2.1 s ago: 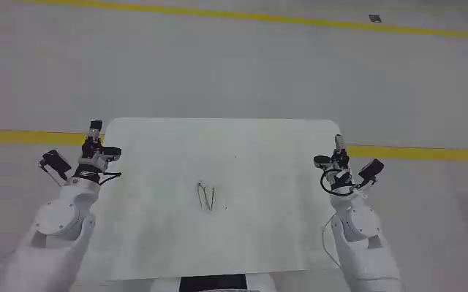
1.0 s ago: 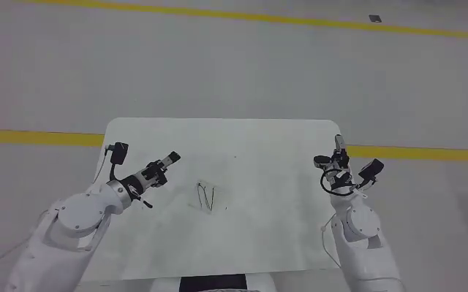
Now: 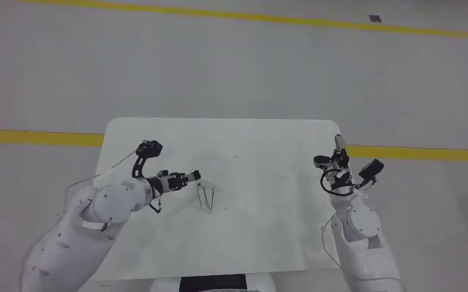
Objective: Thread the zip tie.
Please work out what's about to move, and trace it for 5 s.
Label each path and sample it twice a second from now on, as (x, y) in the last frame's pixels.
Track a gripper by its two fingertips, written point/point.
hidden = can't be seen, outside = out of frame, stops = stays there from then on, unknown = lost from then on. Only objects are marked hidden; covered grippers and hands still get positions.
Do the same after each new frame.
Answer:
left gripper: (200, 174)/(186, 182) (195, 185)/(184, 188) (205, 187)/(195, 191) (211, 194)/(201, 194) (211, 194)/(202, 194) (211, 193)/(202, 194) (211, 193)/(203, 193) (211, 193)/(203, 193) (211, 193)/(204, 193) (210, 195)/(204, 194) (214, 197)/(208, 196)

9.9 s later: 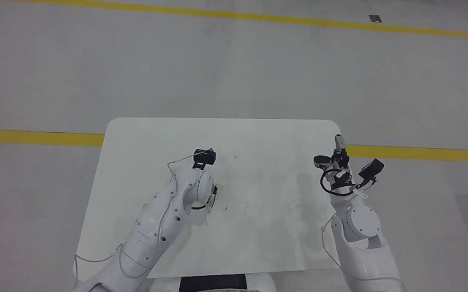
black zip tie: hidden hidden hidden hidden hidden (206, 192) (203, 190) (203, 187) (202, 187) (200, 188) (197, 183)
left gripper: (217, 191)/(211, 191) (218, 193)/(212, 192) (218, 192)/(213, 191) (218, 192)/(214, 191) (217, 191)/(214, 191) (214, 192)/(212, 192) (209, 189)/(207, 189) (207, 185)/(205, 186) (203, 183)/(202, 185) (202, 183)/(201, 185) (198, 178)/(197, 180)

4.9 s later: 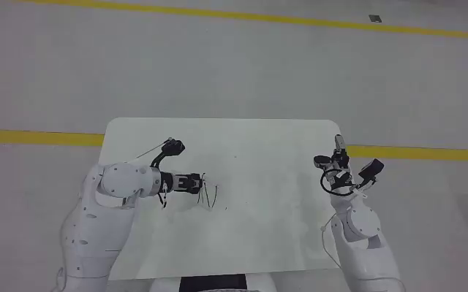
black zip tie: (200, 188) (181, 164) (173, 152) (179, 140) (195, 143) (200, 144) (202, 144) (206, 148) stops
left gripper: (202, 183)/(201, 185) (183, 158)/(182, 161) (175, 147)/(174, 150) (181, 136)/(180, 139) (197, 138)/(195, 141) (204, 138)/(203, 141) (209, 137)/(207, 140) (214, 142)/(212, 144) stops
right gripper: (338, 135)/(314, 161) (338, 135)/(314, 161) (338, 135)/(314, 161) (338, 135)/(314, 161) (338, 135)/(314, 161) (338, 135)/(314, 161) (338, 135)/(314, 161) (338, 135)/(314, 161) (338, 135)/(314, 161) (324, 133)/(304, 160) (283, 132)/(277, 159)

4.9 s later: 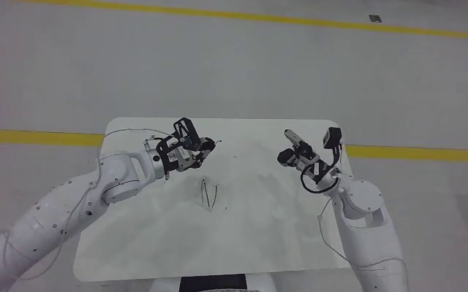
left gripper: (215, 143)/(214, 145) (216, 146)/(215, 148) (213, 150)/(212, 153) stops
right gripper: (285, 131)/(279, 158) (276, 137)/(269, 164) (252, 147)/(252, 176) (244, 147)/(244, 177) (235, 139)/(233, 173) (231, 139)/(228, 171) (227, 140)/(223, 169) (224, 146)/(221, 164) (219, 150)/(217, 164) (217, 152)/(216, 160) (218, 152)/(217, 157)

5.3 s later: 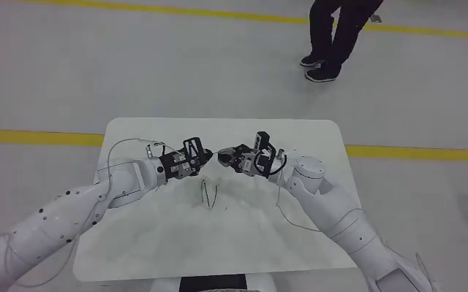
black zip tie: (205, 155) (207, 154) (209, 153) (218, 151) (227, 149) (236, 149) (234, 151) (233, 152) (232, 152) (229, 153) (227, 154)
left gripper: (213, 153)/(212, 155) (211, 147)/(214, 162) (210, 142)/(216, 169) (203, 136)/(214, 169) (196, 132)/(213, 169) (189, 134)/(213, 162) (179, 127)/(203, 145) (178, 132)/(194, 135) (175, 147)/(174, 130) (172, 158)/(158, 139) (170, 165)/(148, 144)
right gripper: (218, 152)/(218, 155) (219, 151)/(219, 154) (219, 151)/(219, 154) (228, 149)/(228, 152) (236, 148)/(236, 150) (246, 148)/(246, 150) (244, 150)/(244, 152) (244, 150)/(244, 153) (242, 151)/(242, 153) (240, 152)/(239, 155) (238, 153)/(238, 155)

